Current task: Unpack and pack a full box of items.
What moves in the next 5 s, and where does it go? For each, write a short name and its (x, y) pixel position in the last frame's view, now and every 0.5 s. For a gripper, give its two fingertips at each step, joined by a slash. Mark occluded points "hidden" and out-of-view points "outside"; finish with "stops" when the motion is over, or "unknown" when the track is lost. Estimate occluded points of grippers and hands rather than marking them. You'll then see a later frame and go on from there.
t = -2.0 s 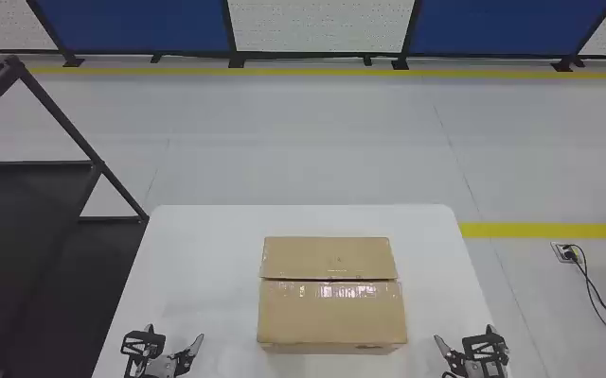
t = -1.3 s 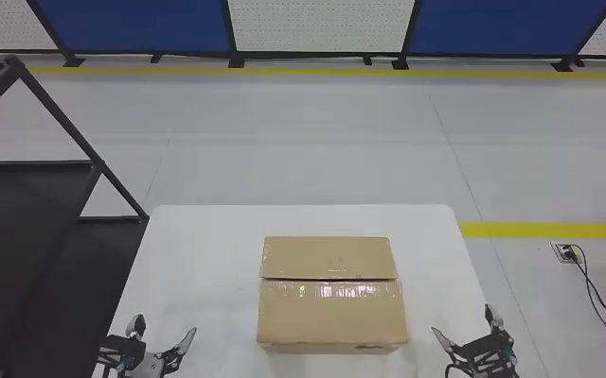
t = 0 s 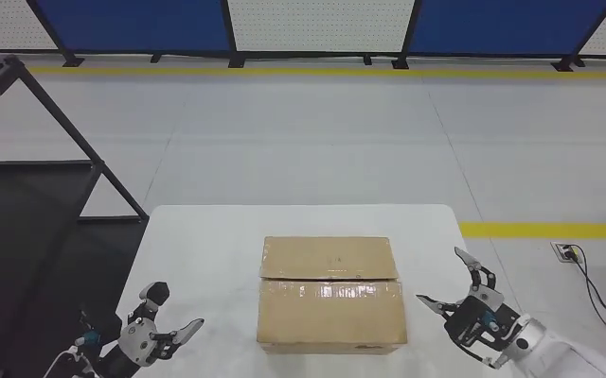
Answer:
robot's left gripper: (159, 282)/(203, 325) (158, 278)/(204, 320) (156, 276)/(199, 323) (160, 275)/(204, 328) (152, 286)/(196, 352) (147, 284)/(194, 349) (135, 284)/(189, 347) (135, 284)/(189, 347) (135, 284)/(189, 347) (135, 284)/(189, 347) (129, 280)/(184, 338)
robot's right gripper: (415, 301)/(459, 245) (407, 299)/(454, 241) (419, 309)/(449, 265) (416, 315)/(445, 263) (424, 318)/(444, 247) (407, 357)/(414, 278) (404, 359)/(411, 281) (403, 321)/(406, 257) (409, 317)/(408, 258) (432, 304)/(417, 278) (423, 300)/(412, 285)

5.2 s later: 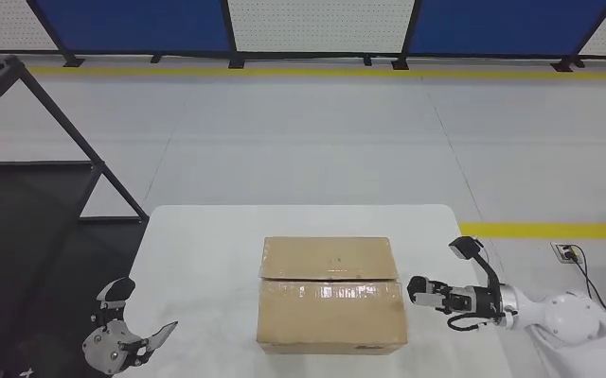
robot's right gripper: (416, 299)/(409, 288) (411, 308)/(398, 294) (410, 341)/(379, 315) outside/(377, 359) outside/(394, 370) outside/(389, 357) (452, 310)/(406, 292) (419, 289)/(393, 292) (399, 257)/(392, 289) (401, 243)/(383, 274) (395, 201)/(375, 231)

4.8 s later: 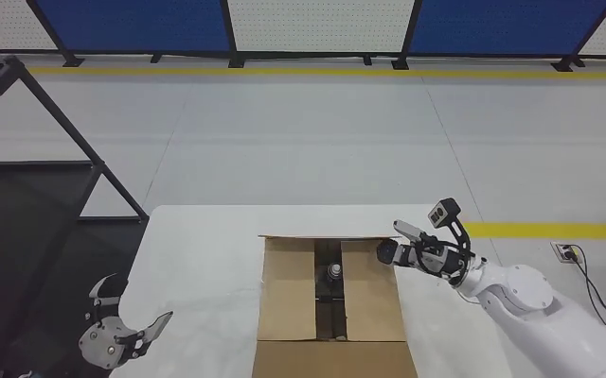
brown cardboard box: (330, 294) (330, 294) (330, 294) (330, 294) (330, 294) (330, 294) (330, 294) (330, 294) (330, 294) (326, 294) (314, 296)
robot's left gripper: (110, 273)/(172, 317) (108, 276)/(170, 319) (107, 278)/(170, 322) (102, 286)/(165, 329) (101, 287)/(164, 331) (96, 288)/(160, 330) (111, 283)/(172, 328) (115, 282)/(175, 328) (95, 297)/(158, 340) stops
robot's right gripper: (398, 220)/(377, 249) (394, 201)/(375, 230) (375, 178)/(365, 215) (362, 174)/(366, 214) (346, 181)/(360, 219) (342, 176)/(351, 214) (354, 214)/(353, 244) (349, 226)/(356, 256) (307, 263)/(332, 280) (277, 277)/(306, 288) (263, 257)/(283, 280)

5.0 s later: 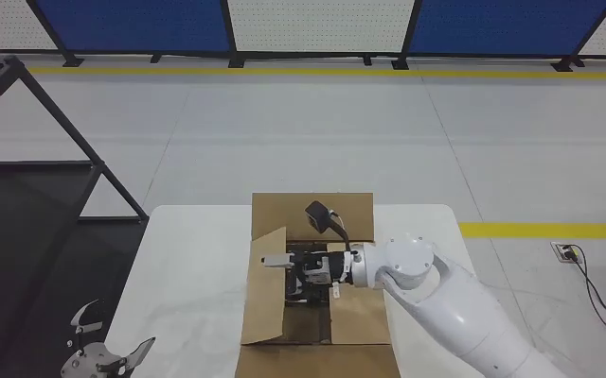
robot's left gripper: (92, 300)/(154, 343) (92, 300)/(154, 343) (94, 297)/(156, 340) (76, 299)/(143, 334) (54, 300)/(119, 327) (46, 303)/(110, 331) (56, 303)/(119, 336) (70, 301)/(133, 338) (61, 304)/(124, 338) (61, 302)/(123, 337) (68, 296)/(131, 342)
robot's right gripper: (263, 257)/(283, 280) (227, 256)/(250, 278) (222, 264)/(246, 284) (182, 266)/(218, 287) (162, 287)/(217, 287) (167, 284)/(222, 288) (160, 266)/(210, 273) (198, 261)/(228, 272) (172, 291)/(222, 295) (170, 289)/(224, 292) (171, 270)/(219, 275)

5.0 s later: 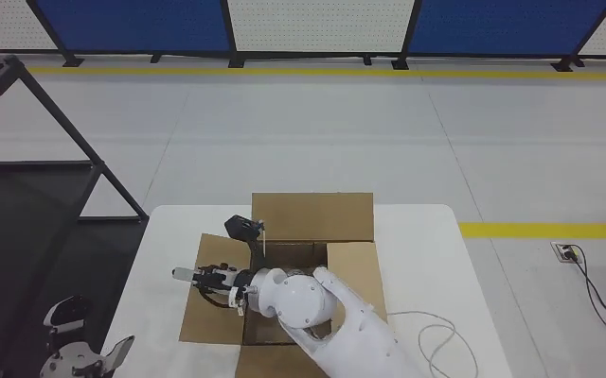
robot's left gripper: (68, 296)/(131, 342) (107, 279)/(177, 347) (177, 267)/(231, 339) (193, 266)/(241, 340) (214, 259)/(257, 334) (258, 246)/(293, 314) (266, 248)/(306, 307) (289, 276)/(327, 297) (294, 285)/(331, 294) (321, 288)/(356, 286) (332, 282)/(363, 278)
robot's right gripper: (171, 270)/(219, 275) (242, 261)/(264, 266) (356, 249)/(342, 254) (398, 242)/(377, 251) (404, 240)/(383, 246) (487, 229)/(446, 236) stops

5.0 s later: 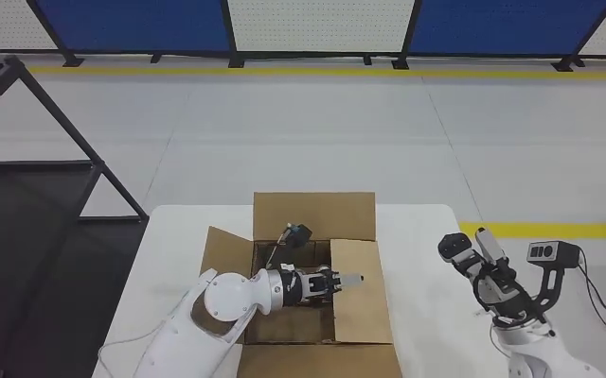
robot's left gripper: (332, 282)/(363, 278) (345, 269)/(378, 270) (367, 254)/(407, 259) (387, 248)/(426, 247) (394, 242)/(431, 237) (387, 236)/(419, 232) (353, 229)/(372, 238) (283, 248)/(284, 274) (268, 257)/(256, 289) stops
robot's right gripper: (487, 230)/(446, 237) (511, 276)/(460, 263) (528, 285)/(479, 278) (520, 346)/(461, 315) (440, 340)/(416, 317) (426, 316)/(424, 307) (417, 283)/(420, 293) (430, 269)/(427, 285) (414, 278)/(416, 297) (406, 283)/(408, 305) (397, 282)/(400, 305)

